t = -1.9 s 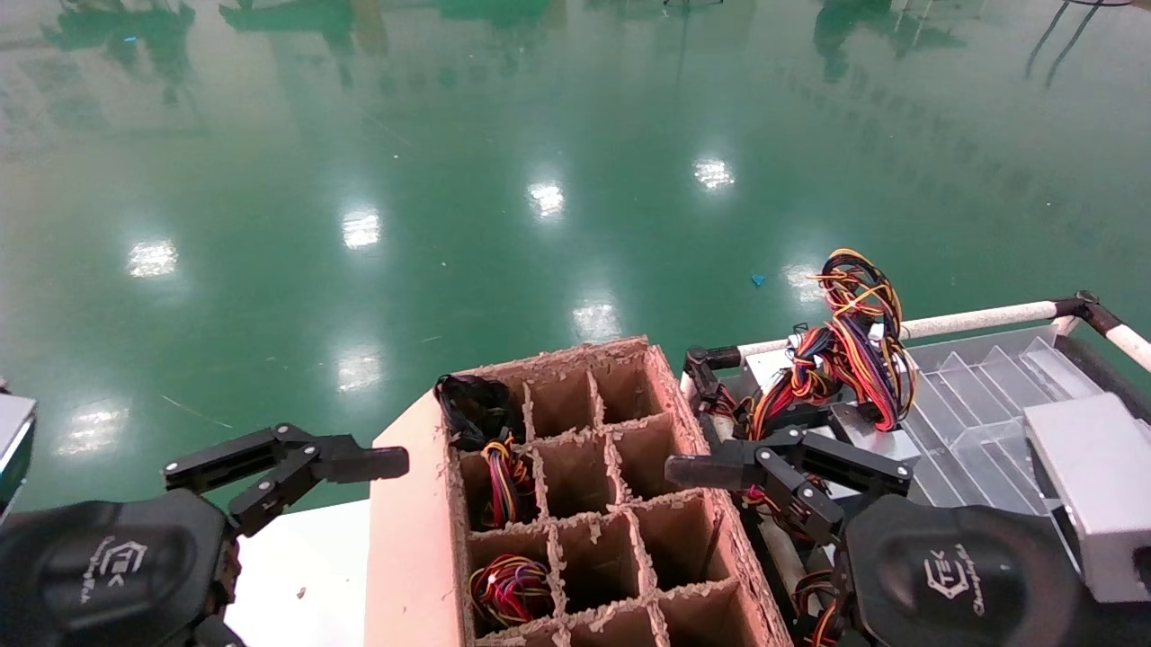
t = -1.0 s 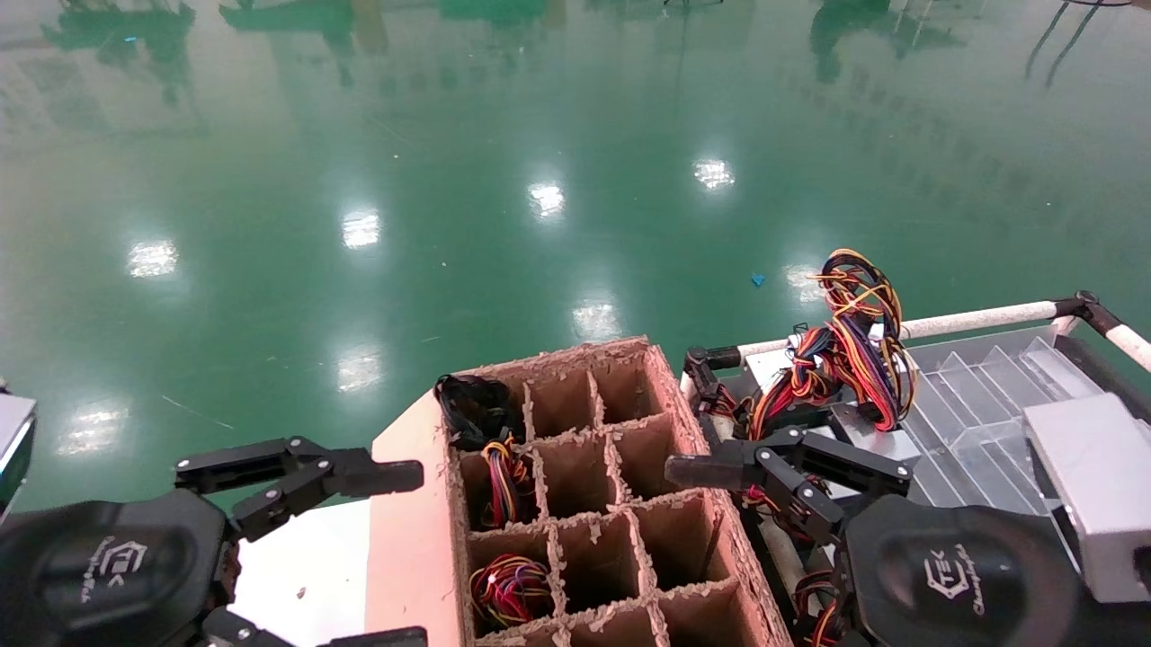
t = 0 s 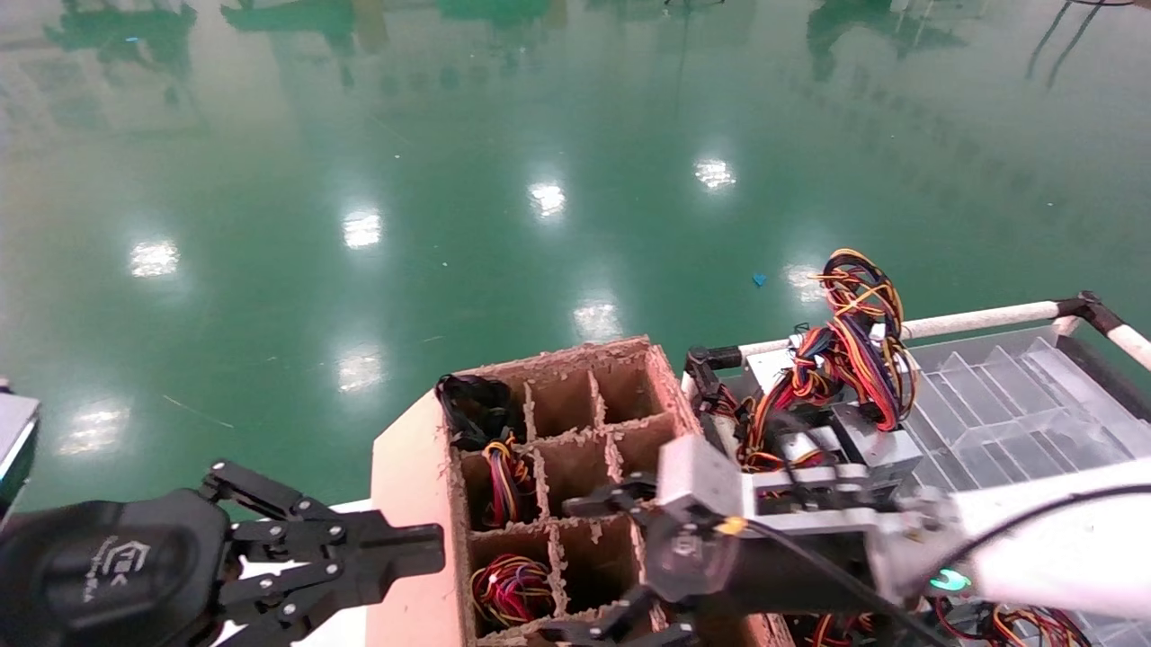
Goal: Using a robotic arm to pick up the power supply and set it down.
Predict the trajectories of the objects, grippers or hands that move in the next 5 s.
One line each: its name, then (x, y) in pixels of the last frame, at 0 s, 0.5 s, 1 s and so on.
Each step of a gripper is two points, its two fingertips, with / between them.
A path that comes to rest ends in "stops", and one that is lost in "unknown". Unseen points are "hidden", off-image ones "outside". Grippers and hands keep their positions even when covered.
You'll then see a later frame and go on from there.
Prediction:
grey power supply with coloured wires: (513, 606) (513, 606) (513, 606) (513, 603) (515, 558) (564, 434) (705, 245) (916, 220) (1034, 247) (1034, 338) (995, 354)
robot's left gripper: (441, 555)/(440, 527) (441, 545)/(441, 536) (441, 546)/(441, 535) (440, 564)/(439, 519) (427, 610)/(427, 484) outside/(411, 462) outside/(406, 457) stops
robot's right gripper: (557, 625)/(574, 528) (512, 622)/(526, 540) (510, 612)/(518, 565) (516, 596)/(518, 582) (519, 535)/(520, 530) (567, 352)/(568, 347) (738, 138)/(741, 134) (962, 75)/(966, 70) (1094, 131)/(1099, 126) (1062, 236)/(1066, 231) (1005, 280)/(1007, 276)

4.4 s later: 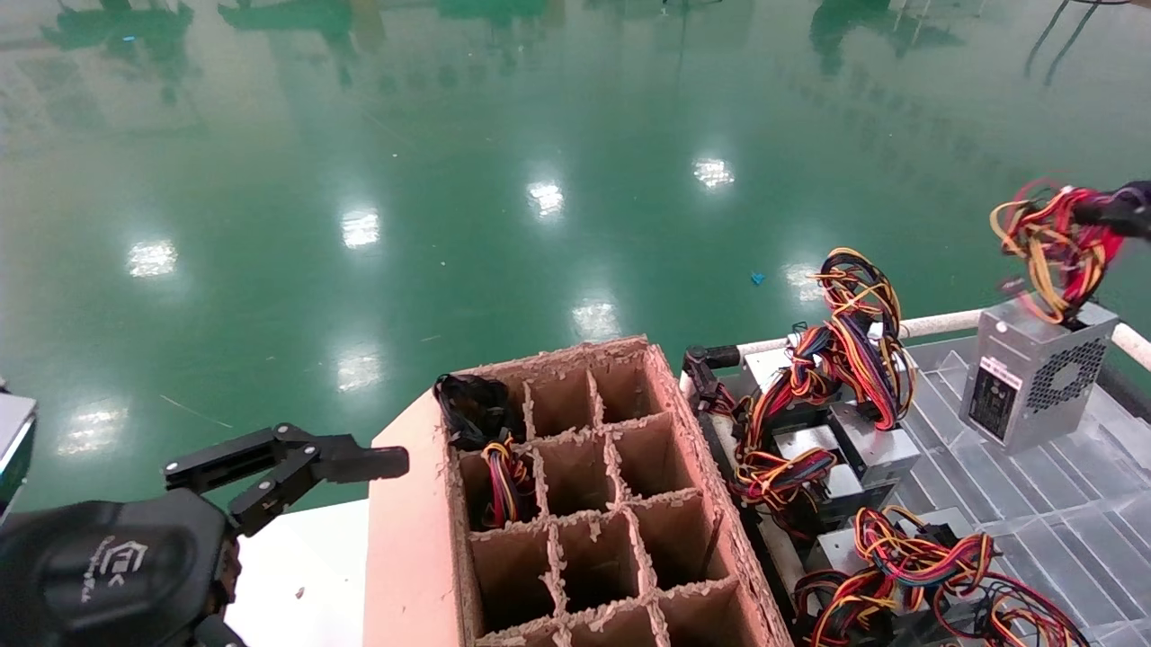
grey power supply with coloured wires: (1041, 334) (1003, 351) (964, 368) (935, 383) (940, 393) (946, 404) (948, 412) (942, 417) (937, 422) (932, 426) (930, 429)
robot's right gripper: (1078, 218)/(1081, 213) (1016, 275)/(1018, 271) (965, 297)/(967, 294) (960, 290)/(962, 286) (970, 315)/(972, 312) (982, 348)/(984, 344) (1019, 363)/(1021, 360) (1006, 369)/(1009, 366) (964, 357)/(966, 354) (949, 354)/(952, 351) (946, 356)/(954, 346)

